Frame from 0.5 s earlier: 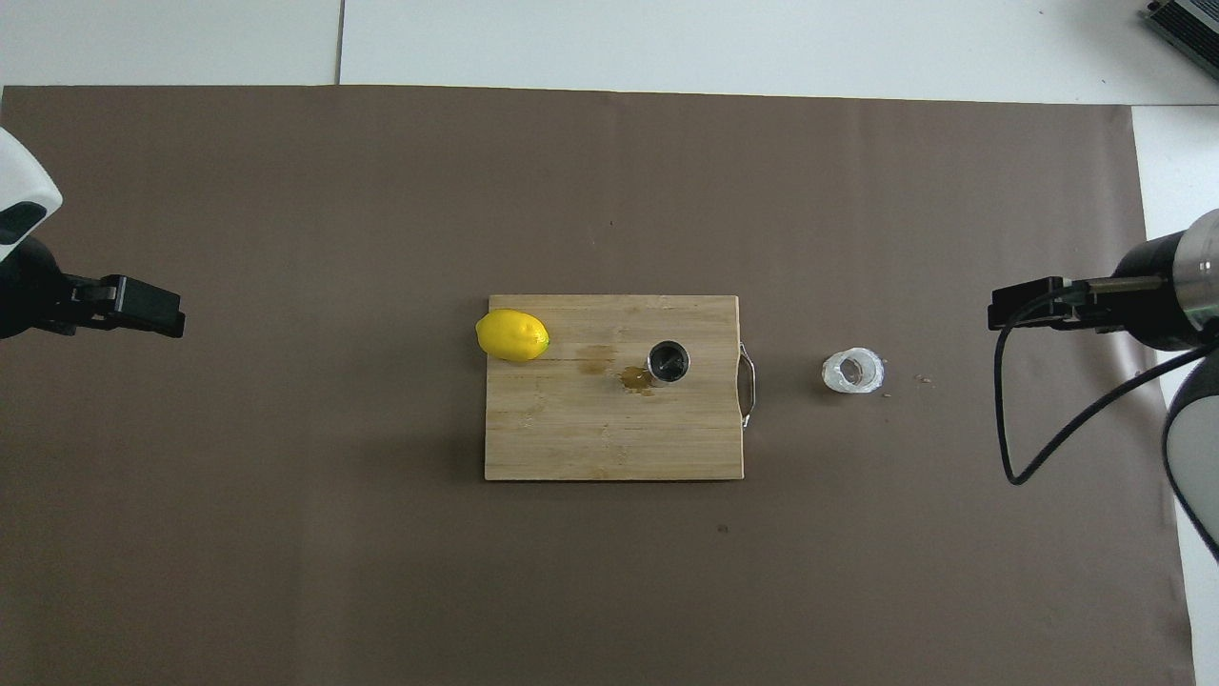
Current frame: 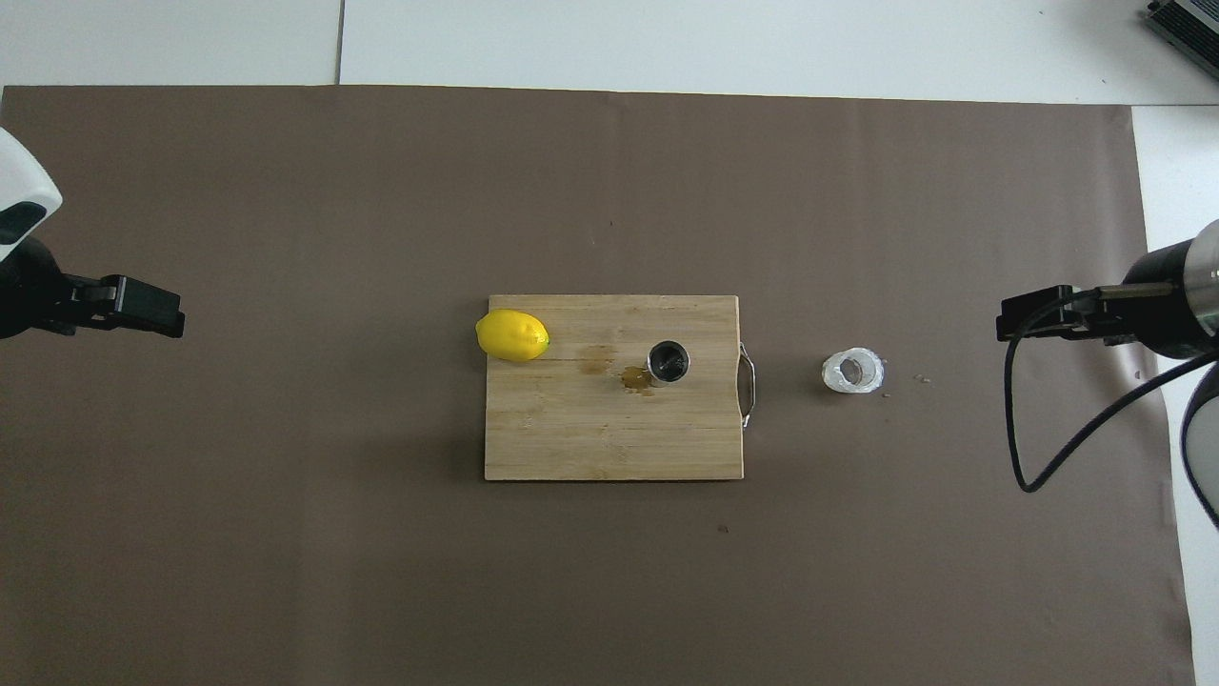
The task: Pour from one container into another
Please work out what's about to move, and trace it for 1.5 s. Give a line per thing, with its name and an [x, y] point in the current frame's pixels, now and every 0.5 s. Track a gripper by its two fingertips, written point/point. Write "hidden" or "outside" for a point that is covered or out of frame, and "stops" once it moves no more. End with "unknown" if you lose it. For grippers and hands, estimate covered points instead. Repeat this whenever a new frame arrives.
robot's right gripper: [1102, 332]/[1003, 328] [1119, 353]/[1020, 346] stops

